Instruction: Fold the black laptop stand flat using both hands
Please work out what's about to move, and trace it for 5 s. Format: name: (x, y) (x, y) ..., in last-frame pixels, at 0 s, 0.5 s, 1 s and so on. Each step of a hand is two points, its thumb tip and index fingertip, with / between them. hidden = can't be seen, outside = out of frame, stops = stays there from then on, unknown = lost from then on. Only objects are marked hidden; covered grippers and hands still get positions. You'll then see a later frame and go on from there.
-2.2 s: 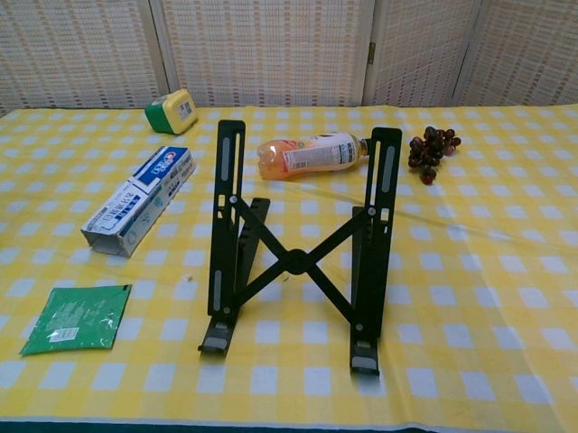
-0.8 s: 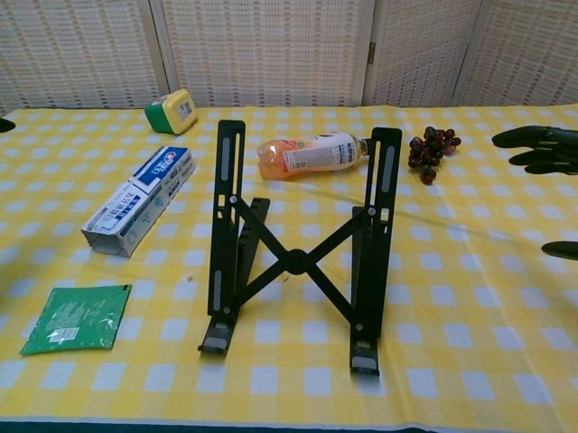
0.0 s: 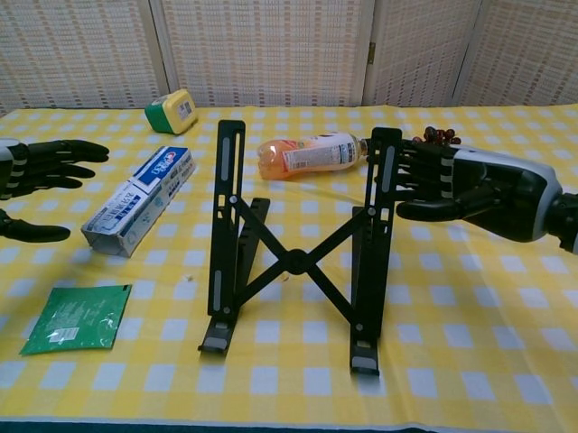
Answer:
black folding laptop stand: (299, 250) (284, 252) (281, 263) (282, 271) (282, 274) (283, 273) (284, 271) (286, 270) (290, 272) (295, 271) (295, 271)
left robot hand: (70, 234)/(108, 152) (101, 271)/(147, 190) (126, 312)/(175, 232) (151, 333)/(191, 264) (183, 318)/(205, 263) (198, 306)/(214, 269) (201, 304)/(208, 265) (201, 304)/(213, 263) (203, 304)/(221, 267) stops
right robot hand: (397, 210)/(364, 143) (365, 203)/(313, 128) (397, 254)/(299, 139) (428, 291)/(308, 155) (437, 313)/(311, 166) (447, 322)/(316, 171) (444, 313)/(320, 167) (443, 304)/(324, 166) (437, 295)/(328, 167) (411, 281)/(331, 184) (398, 273)/(335, 212)

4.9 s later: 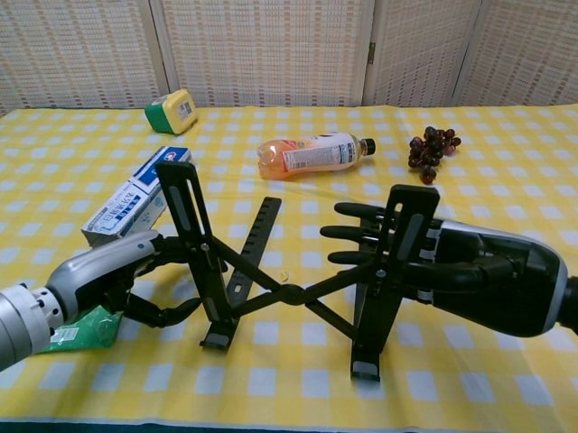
black folding laptop stand: (295, 271) (295, 271) (295, 271) (295, 271) (297, 261) (299, 260) (299, 282) stops
left robot hand: (201, 300)/(225, 269) (200, 299)/(224, 265) (197, 296)/(222, 261) (162, 277)/(190, 215) (134, 257)/(172, 187) (131, 240)/(170, 171) (144, 219)/(184, 152) (191, 245)/(244, 168) (221, 243)/(273, 171) (237, 237)/(285, 167) (244, 239)/(289, 169)
right robot hand: (398, 272)/(334, 207) (396, 278)/(342, 239) (400, 290)/(342, 244) (370, 307)/(325, 207) (345, 254)/(325, 156) (365, 193)/(368, 102) (427, 143)/(442, 36) (415, 218)/(396, 173) (405, 269)/(393, 236) (407, 292)/(386, 253) (403, 301)/(384, 265)

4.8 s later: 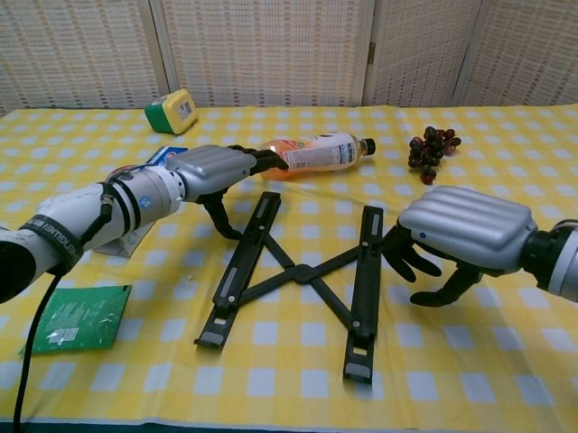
black folding laptop stand: (299, 282) (303, 284) (305, 284) (305, 286) (308, 290) (308, 294) (308, 294) (308, 291) (306, 279) stops
left robot hand: (242, 237)/(288, 168) (248, 241)/(291, 172) (255, 246)/(296, 175) (273, 253)/(313, 178) (282, 256)/(322, 179) (249, 222)/(284, 143) (210, 195)/(240, 114) (193, 183)/(219, 100) (162, 169)/(184, 85) (85, 165)/(103, 79) outside
right robot hand: (411, 300)/(387, 259) (391, 303)/(378, 275) (370, 303)/(367, 284) (343, 300)/(340, 281) (335, 300)/(332, 281) (349, 302)/(297, 267) (348, 319)/(265, 291) (335, 313)/(269, 295) (349, 283)/(293, 253) (455, 209)/(394, 128) (576, 171)/(565, 86)

